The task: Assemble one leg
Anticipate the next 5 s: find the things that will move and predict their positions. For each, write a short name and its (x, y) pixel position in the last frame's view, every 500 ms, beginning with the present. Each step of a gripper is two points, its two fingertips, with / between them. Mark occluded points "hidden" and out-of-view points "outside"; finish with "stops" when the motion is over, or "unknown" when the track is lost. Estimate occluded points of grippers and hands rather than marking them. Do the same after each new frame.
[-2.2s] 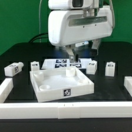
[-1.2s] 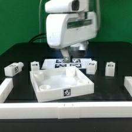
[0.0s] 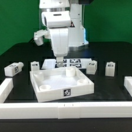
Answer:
white square tabletop: (61, 83) (61, 83) (61, 83) (60, 83) (58, 83) (61, 83) (78, 86) (82, 87) (96, 91) (101, 92) (104, 92)
gripper: (60, 66)/(57, 60) (58, 69)/(56, 62) (57, 76)/(55, 69) (62, 75)/(60, 70) (61, 73)/(60, 72) (67, 73)/(67, 72) (86, 75)/(85, 75) (86, 76)/(86, 75) (97, 81)/(97, 80) (107, 81)/(107, 80) (108, 84)/(105, 78)

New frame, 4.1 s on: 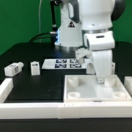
white square tabletop: (98, 91) (101, 92) (104, 92) (106, 92) stops
gripper: (102, 81)/(101, 81) (107, 81)/(107, 80) (109, 85)/(105, 77) (109, 85)/(105, 77) (103, 68)/(102, 62) (100, 67)/(103, 62) (97, 67)/(111, 63) (104, 65)/(123, 63) (101, 66)/(120, 64) (103, 65)/(122, 64) (101, 69)/(119, 68)

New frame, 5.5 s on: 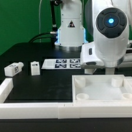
white table leg: (110, 69) (110, 69) (113, 54) (114, 56) (116, 51) (117, 48) (115, 54) (119, 58) (129, 68) (130, 74) (131, 79)
gripper: (104, 69)/(116, 69) (106, 69)/(114, 69) (108, 54)/(117, 53) (110, 57)/(118, 56) (109, 54)/(118, 52) (112, 49)/(122, 47) (110, 56)/(120, 54) (111, 57)/(121, 56) (124, 71)/outside (122, 74)/outside (127, 81)/outside

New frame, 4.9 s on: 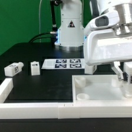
white square tabletop: (106, 92) (105, 92) (103, 92) (102, 92) (102, 92) (102, 92) (102, 92) (102, 92) (102, 92) (104, 92) (105, 92)
white table leg: (131, 79) (129, 80) (127, 81) (125, 82) (125, 82) (125, 82) (125, 82) (125, 82) (125, 82) (126, 82) (127, 82)
gripper: (125, 79)/outside (126, 82)/outside (119, 84)/(130, 83) (113, 86)/outside (112, 86)/outside (115, 78)/outside (117, 75)/outside (113, 77)/outside (117, 78)/(131, 74) (119, 78)/(130, 75) (122, 77)/outside

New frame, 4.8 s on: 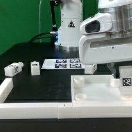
gripper: (120, 77)/outside (124, 76)/outside (126, 75)/outside (120, 76)/outside (118, 81)/outside (122, 82)/outside (124, 81)/outside (123, 80)/outside (123, 80)/(131, 84) (119, 78)/outside (112, 83)/outside

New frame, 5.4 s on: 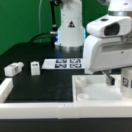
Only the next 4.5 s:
white square tabletop: (106, 92) (103, 92) (103, 92) (105, 92) stops
white table leg: (129, 83) (126, 83) (126, 83) (128, 84) (129, 84) stops
gripper: (113, 84)/outside (119, 83)/(130, 81) (119, 82)/(131, 82) (124, 81)/outside (125, 80)/outside (120, 80)/outside (117, 84)/outside (118, 85)/outside (121, 84)/outside (125, 82)/outside

